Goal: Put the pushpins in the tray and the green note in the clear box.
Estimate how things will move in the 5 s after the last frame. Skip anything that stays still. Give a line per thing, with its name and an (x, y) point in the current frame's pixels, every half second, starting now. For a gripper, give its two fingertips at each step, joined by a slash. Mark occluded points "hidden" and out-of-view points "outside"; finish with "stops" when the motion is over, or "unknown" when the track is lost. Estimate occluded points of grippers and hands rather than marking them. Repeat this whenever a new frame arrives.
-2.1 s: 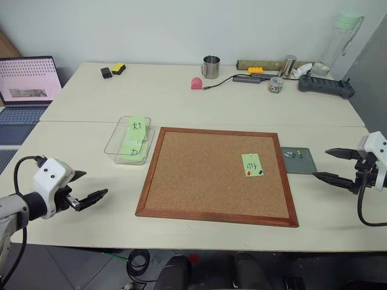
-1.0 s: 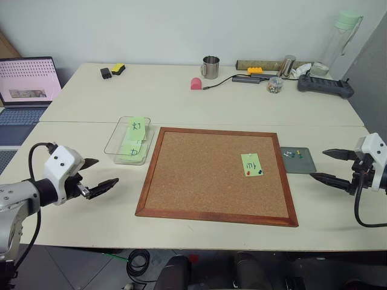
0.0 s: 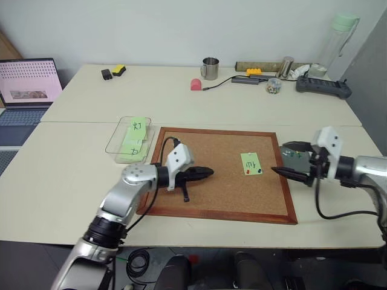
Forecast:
white pushpin: (250, 154) (251, 154) (252, 155) (255, 149) (258, 144) (274, 143) (293, 158) hidden hidden hidden hidden
right gripper: (270, 168)/(282, 144) (255, 161)/(266, 143) (247, 156)/(255, 146) (251, 150)/(257, 143) (256, 143)/(259, 140) (273, 142)/(275, 140) (289, 159)/(291, 155) (275, 167)/(281, 154) (257, 174)/(264, 162) (257, 170)/(259, 166) (258, 169)/(259, 167)

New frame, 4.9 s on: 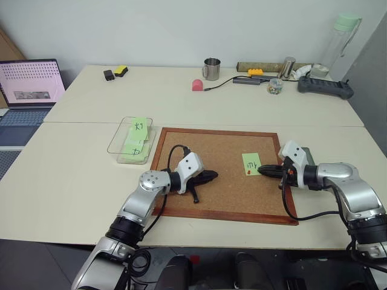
green paper note: (252, 164) (252, 164) (252, 164) (252, 164) (252, 164) (252, 164) (252, 158) (252, 151) (247, 147) (242, 147) (236, 148)
blue pushpin: (259, 171) (262, 164) (294, 155) hidden hidden hidden hidden hidden hidden hidden hidden
red pushpin: (249, 172) (249, 172) (249, 172) (249, 172) (249, 172) (249, 172) (249, 167) (249, 161) (245, 161) (240, 162) (235, 164)
left gripper: (218, 175)/(216, 173) (218, 175)/(216, 173) (218, 175)/(216, 173) (218, 175)/(216, 173) (218, 175)/(216, 173) (218, 175)/(216, 173) (219, 170)/(216, 167) (220, 166)/(215, 162) (228, 158)/(220, 153) (241, 149)/(231, 148) (239, 148)/(230, 148)
right gripper: (257, 170)/(258, 168) (261, 163)/(261, 161) (293, 153)/(294, 152) (288, 158)/(298, 150) (251, 177)/(258, 163) (244, 175)/(249, 166) (245, 169)/(248, 162) (246, 163)/(248, 158) (243, 162)/(243, 159) (238, 163)/(239, 161) (233, 165)/(233, 162)

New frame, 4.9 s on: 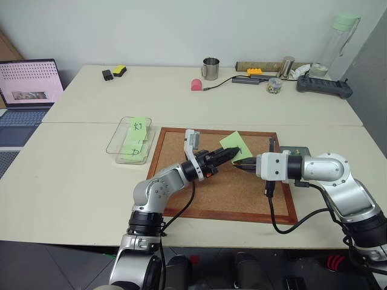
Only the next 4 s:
green paper note: (236, 147) (235, 148) (234, 147) (231, 146) (228, 143) (187, 123) (134, 118) (130, 136) (134, 144)
red pushpin: (235, 164) (234, 163) (249, 162) (275, 161) (297, 160) stops
left gripper: (240, 148)/(230, 149) (237, 147)/(233, 147) (234, 145)/(232, 146) (232, 143)/(231, 144) (231, 141)/(229, 141) (190, 121)/(187, 121) (137, 118)/(135, 118) (133, 117)/(118, 113) (110, 151)/(92, 138)
right gripper: (233, 165)/(233, 163) (232, 164)/(232, 162) (246, 164)/(248, 160) (271, 163)/(276, 159) (289, 163)/(300, 156) (257, 151)/(268, 127) (239, 143)/(248, 113) (237, 145)/(245, 116) (275, 162)/(283, 134)

